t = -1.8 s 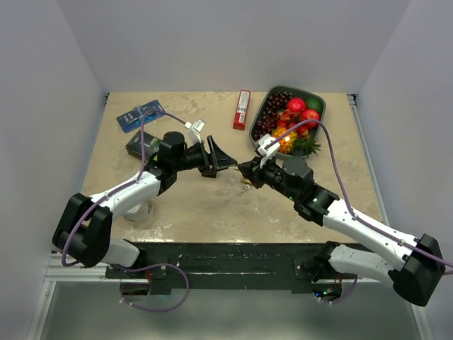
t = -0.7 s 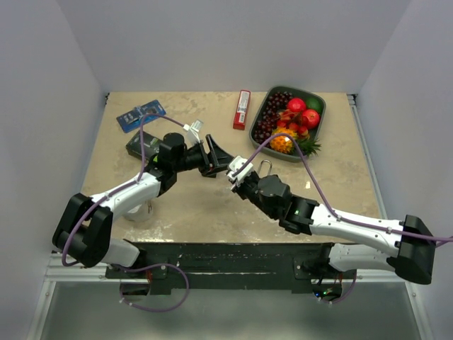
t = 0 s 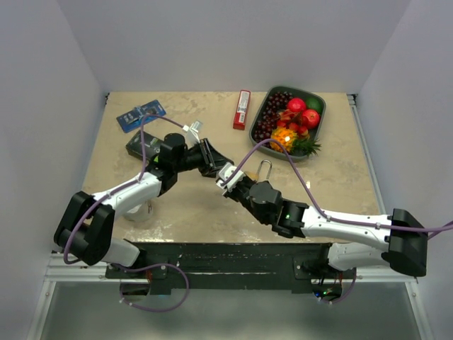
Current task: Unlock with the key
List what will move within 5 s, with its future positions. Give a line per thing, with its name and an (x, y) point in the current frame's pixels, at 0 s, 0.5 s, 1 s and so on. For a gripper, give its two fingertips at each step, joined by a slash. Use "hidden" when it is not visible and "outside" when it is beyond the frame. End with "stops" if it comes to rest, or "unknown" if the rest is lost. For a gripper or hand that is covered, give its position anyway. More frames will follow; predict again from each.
black-headed keys on a ring: hidden hidden hidden hidden (225, 183) (225, 184) (226, 184) (226, 184) (240, 172) (254, 171) (256, 175)
robot's left gripper: (231, 164)/(233, 163) (231, 164)/(231, 164) (229, 165)/(229, 165) (227, 159)/(227, 159) (228, 162)/(228, 162) (229, 162)/(229, 162) (229, 160)/(229, 160) (229, 161)/(229, 161) (211, 151)/(227, 155) (199, 159)/(219, 165) (195, 167)/(215, 174)
robot's right gripper: (224, 173)/(225, 172) (224, 178)/(224, 177) (224, 181)/(225, 181) (227, 188)/(240, 177) (231, 175)/(241, 166) (225, 185)/(230, 177) (223, 183)/(225, 179) (224, 181)/(224, 181) (238, 167)/(238, 167) (254, 167)/(254, 167) (256, 173)/(256, 173)

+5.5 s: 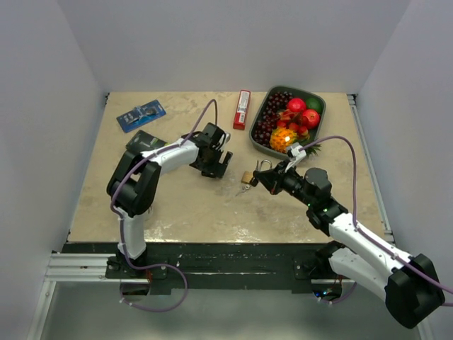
black padlock: (210, 169) (210, 169) (211, 169) (214, 165) (219, 159) (224, 153) (219, 153) (212, 157) stops
black-headed keys on a ring: (255, 177) (256, 178) (256, 179) (248, 179) (235, 179) (222, 179) (218, 179) (215, 180) stops
robot's left gripper: (201, 169)/(220, 177) (201, 170)/(216, 177) (203, 169)/(218, 176) (209, 169)/(222, 173) (221, 161)/(230, 159) (224, 156)/(228, 155) (212, 155)/(222, 153) (204, 162)/(216, 159) stops
robot's right gripper: (255, 174)/(255, 174) (256, 175)/(256, 175) (256, 176)/(256, 176) (258, 178)/(258, 178) (233, 187)/(233, 187) (219, 181)/(219, 181) (218, 177)/(218, 177) (215, 179)/(215, 179) stops

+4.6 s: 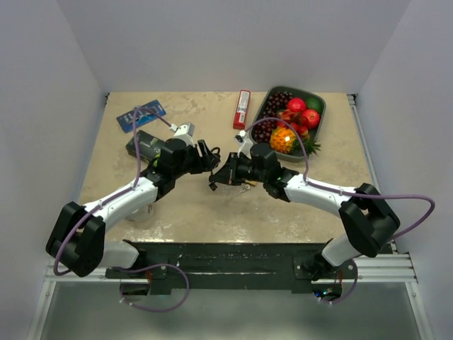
black padlock: (214, 158) (213, 159) (213, 159) (214, 159) (215, 161) (215, 161) (214, 158) (213, 156) (212, 154) (213, 151) (214, 147)
robot's right gripper: (212, 179)/(212, 179) (211, 181)/(211, 181) (211, 183)/(211, 183) (211, 182)/(211, 182) (212, 183)/(212, 183) (212, 182)/(212, 182) (211, 179)/(211, 179) (211, 178)/(211, 178) (210, 176)/(210, 176) (210, 174)/(210, 174) (212, 170)/(212, 170)

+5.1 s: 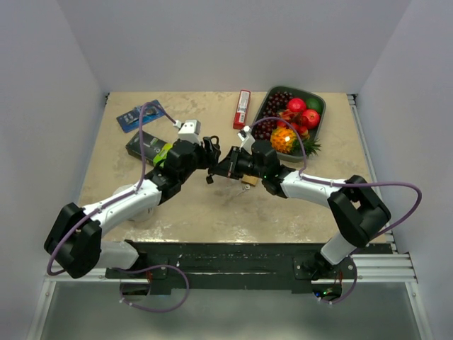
black padlock: (214, 147) (216, 148) (218, 152) (216, 154) (215, 155) (215, 157) (216, 157) (217, 156) stops
black-headed keys on a ring: (210, 174) (211, 173) (212, 177) (210, 185) (208, 185) (207, 179) (208, 177) (208, 177) stops
robot's right gripper: (212, 170)/(212, 170) (213, 168)/(213, 168) (213, 173)/(213, 173) (209, 183)/(209, 183) (207, 185)/(207, 185) (207, 176)/(207, 176) (209, 175)/(209, 175) (209, 174)/(209, 174) (210, 174)/(210, 174) (210, 173)/(210, 173) (207, 171)/(207, 171)

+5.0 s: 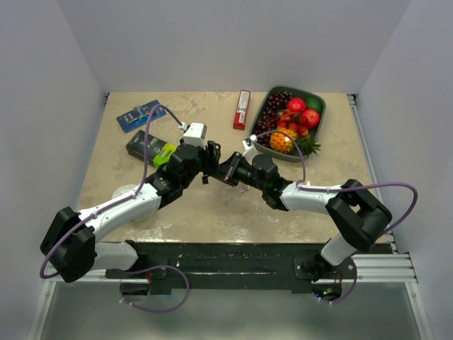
black padlock: (215, 153) (215, 152) (216, 147) (217, 144) (223, 160) hidden hidden (208, 167) (204, 169) (201, 170) (203, 176)
black-headed keys on a ring: (206, 174) (206, 174) (206, 171) (208, 169) (217, 181) (223, 193) (225, 198) (227, 202) (233, 196) (237, 196) (237, 195)
robot's left gripper: (203, 151)/(219, 153) (203, 150)/(219, 152) (205, 146)/(220, 149) (205, 144)/(221, 146) (212, 153)/(227, 153) (214, 172)/(229, 172) (189, 166)/(203, 165) (193, 170)/(208, 169) (188, 170)/(210, 168) (190, 169)/(207, 166) (195, 173)/(208, 169)
robot's right gripper: (207, 171)/(207, 171) (208, 170)/(208, 170) (209, 166)/(209, 166) (209, 163)/(209, 163) (218, 170)/(218, 170) (223, 189)/(223, 189) (223, 201)/(223, 201) (227, 199)/(227, 199) (237, 192)/(237, 192) stops

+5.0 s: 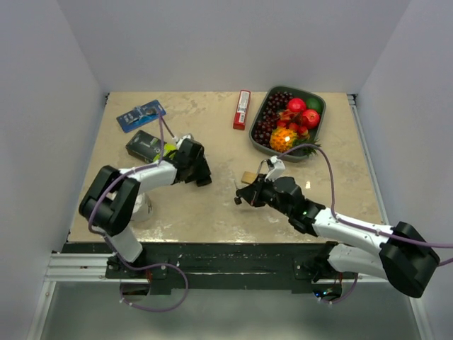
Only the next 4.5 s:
black padlock: (203, 176) (214, 175) (213, 171) (212, 172) (211, 171) (210, 171) (209, 170) (208, 167) (210, 164) (217, 162)
black-headed keys on a ring: (237, 195) (219, 214) (218, 201) (220, 195) (221, 193) (219, 193) (217, 191) (217, 189) (220, 185) (226, 183)
robot's left gripper: (197, 177)/(209, 172) (211, 175)/(218, 168) (210, 170)/(217, 163) (208, 172)/(215, 165) (208, 172)/(215, 164) (207, 172)/(214, 165) (206, 172)/(214, 164) (204, 170)/(211, 162) (204, 167)/(212, 160) (213, 164)/(221, 158)
robot's right gripper: (238, 192)/(238, 192) (219, 211)/(219, 211) (219, 200)/(219, 200) (220, 193)/(220, 193) (220, 191)/(220, 191) (219, 190)/(219, 190) (218, 188)/(218, 188) (216, 186)/(216, 186) (219, 181)/(219, 181) (227, 179)/(227, 179)

